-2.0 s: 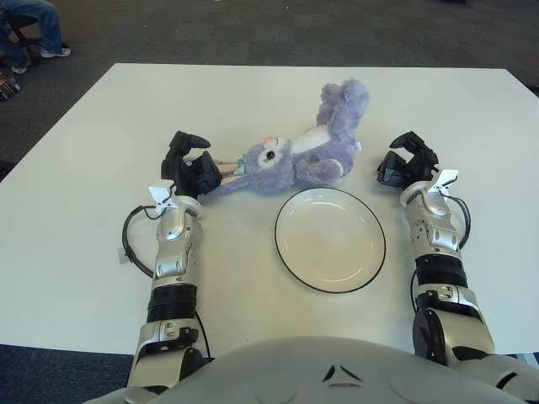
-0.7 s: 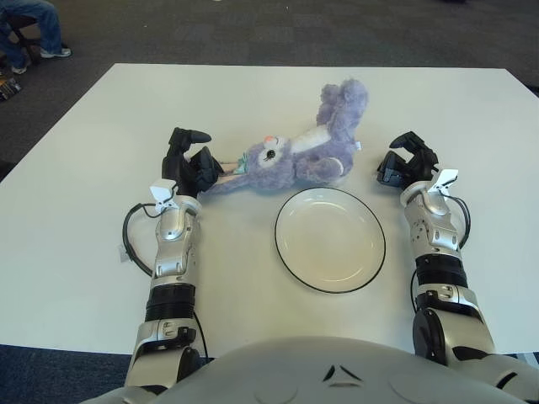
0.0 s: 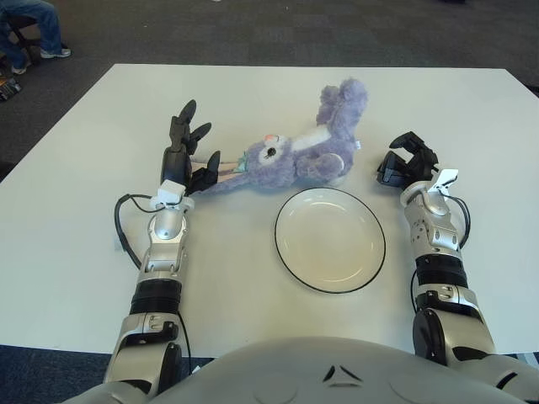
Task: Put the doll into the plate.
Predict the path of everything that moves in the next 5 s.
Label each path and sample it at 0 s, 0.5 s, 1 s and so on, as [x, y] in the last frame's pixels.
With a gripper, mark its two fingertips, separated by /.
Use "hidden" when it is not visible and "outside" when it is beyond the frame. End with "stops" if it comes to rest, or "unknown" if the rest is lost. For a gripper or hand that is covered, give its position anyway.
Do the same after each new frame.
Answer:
left gripper: [219, 151]/[195, 100] [232, 172]/[188, 100] [237, 178]/[189, 98] [240, 173]/[200, 91] [246, 179]/[220, 93] [249, 184]/[242, 99] [252, 179]/[254, 97] [256, 173]/[258, 94] [259, 170]/[260, 94] [264, 173]/[266, 99] [274, 183]/[279, 112]

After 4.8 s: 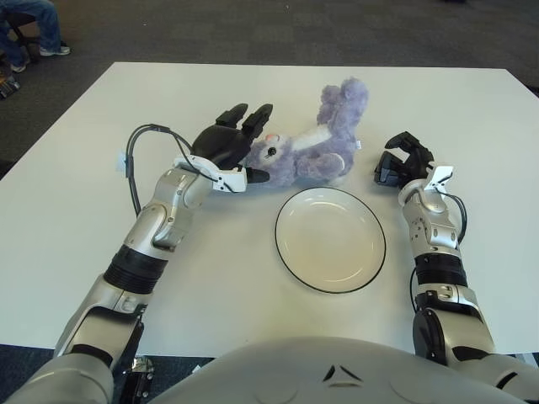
purple plush rabbit doll: [300, 150] [300, 150] [301, 152] [301, 153] [297, 149] [296, 145] [297, 143] [301, 137] [302, 128] stops
left gripper: [269, 177]/[272, 104] [280, 192]/[291, 125] [280, 203]/[294, 134] [280, 210]/[295, 141] [280, 206]/[290, 137] [280, 200]/[288, 131] [280, 192]/[285, 123] [284, 178]/[287, 112] [291, 169]/[290, 105] [294, 169]/[291, 108] [293, 165]/[289, 110]

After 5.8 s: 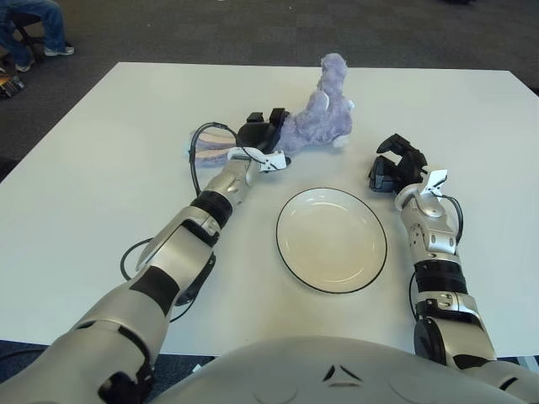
left gripper: [291, 160]/[287, 114] [291, 158]/[287, 113] [291, 156]/[286, 113] [289, 155]/[287, 113] [284, 155]/[285, 113] [283, 155]/[284, 113] [283, 154]/[282, 113] [281, 154]/[280, 114] [280, 155]/[279, 114] stops

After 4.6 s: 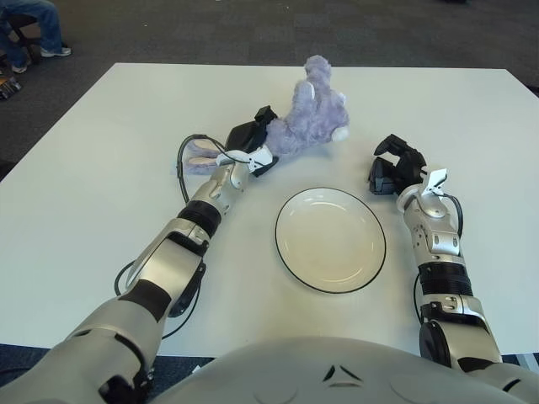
purple plush rabbit doll: [286, 130] [286, 131] [285, 134] [285, 138] [286, 134] [289, 127] [292, 119] [299, 126] [317, 152] [325, 175] [326, 187]
left gripper: [279, 157]/[277, 117] [278, 159]/[277, 118] [276, 162]/[275, 121] [273, 166]/[275, 124] [273, 163]/[275, 119] [273, 158]/[275, 112] [273, 154]/[275, 106] [274, 162]/[279, 111] [281, 186]/[294, 131] [283, 204]/[303, 151] [283, 214]/[306, 162]

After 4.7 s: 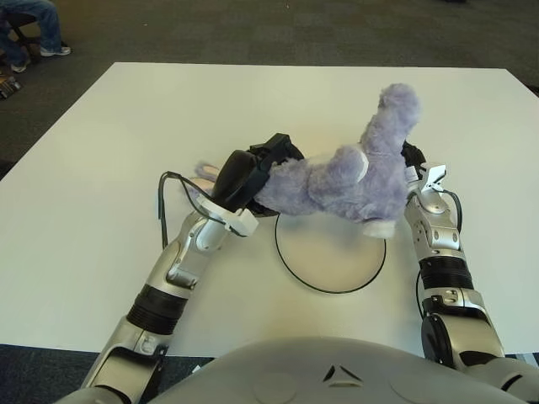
purple plush rabbit doll: [323, 183] [328, 190] [328, 198] [333, 199] [332, 196] [330, 193] [330, 194] [331, 196] [333, 204] [336, 215] [335, 215]
left gripper: [282, 210]/[304, 158] [283, 216]/[307, 165] [284, 223]/[309, 173] [289, 227]/[310, 174] [296, 224]/[311, 157] [303, 219]/[311, 135] [304, 217]/[308, 122] [301, 216]/[304, 118] [292, 204]/[295, 111] [267, 170]/[263, 88] [227, 148]/[220, 71]

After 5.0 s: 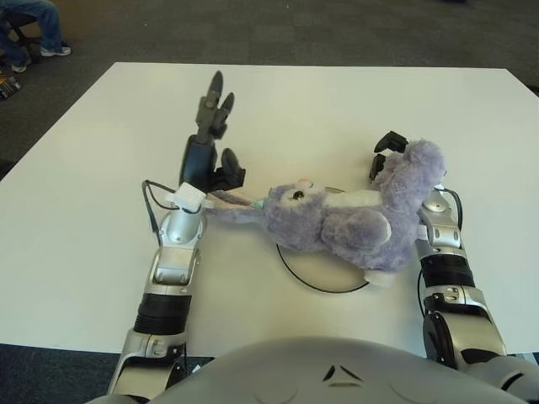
left gripper: [227, 148]/[220, 71] [182, 124]/[162, 54] [158, 120]/[158, 71] [166, 110]/[175, 89] [181, 120]/[191, 109] [192, 130]/[200, 118] [202, 140]/[208, 127] [209, 148]/[215, 134] [212, 152]/[219, 139] [214, 155]/[221, 143] [216, 157]/[224, 146]

